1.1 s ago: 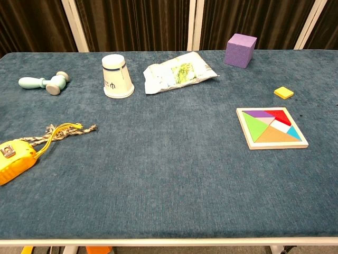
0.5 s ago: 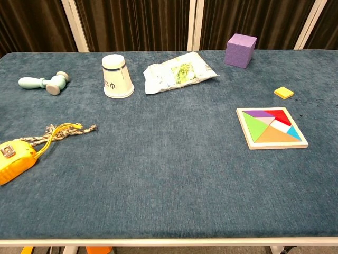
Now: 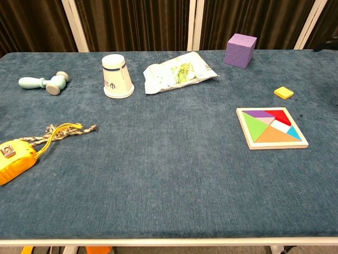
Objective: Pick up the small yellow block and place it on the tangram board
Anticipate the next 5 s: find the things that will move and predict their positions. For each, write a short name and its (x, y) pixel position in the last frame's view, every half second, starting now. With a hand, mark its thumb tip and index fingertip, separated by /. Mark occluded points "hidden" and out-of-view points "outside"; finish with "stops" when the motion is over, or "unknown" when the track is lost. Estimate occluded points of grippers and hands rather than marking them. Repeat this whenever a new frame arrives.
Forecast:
small yellow block: (284, 93) (284, 93) (284, 93) (284, 93) (284, 93) (286, 93) (289, 92) (286, 98) (287, 120) (282, 122) (280, 121)
five-fingered robot hand: (337, 86)/(315, 51) (311, 97)/(280, 63) (300, 101)/(270, 69) (292, 102)/(267, 75) (291, 102)/(274, 84) (292, 101)/(280, 88) (294, 97)/(284, 87) (292, 104)/(279, 92) (295, 125)/(280, 113) (289, 127)/(274, 116) (288, 127)/(270, 113)

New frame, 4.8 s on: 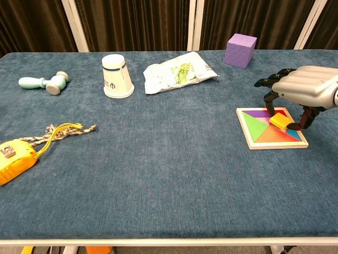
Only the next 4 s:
five-fingered robot hand: (288, 126)/(273, 115) (288, 127)/(266, 111) (287, 123)/(253, 95) (279, 111)/(254, 91) (287, 103)/(268, 102) (292, 99)/(277, 110) (292, 101)/(276, 111) (310, 104)/(289, 90) (337, 107)/(309, 59)

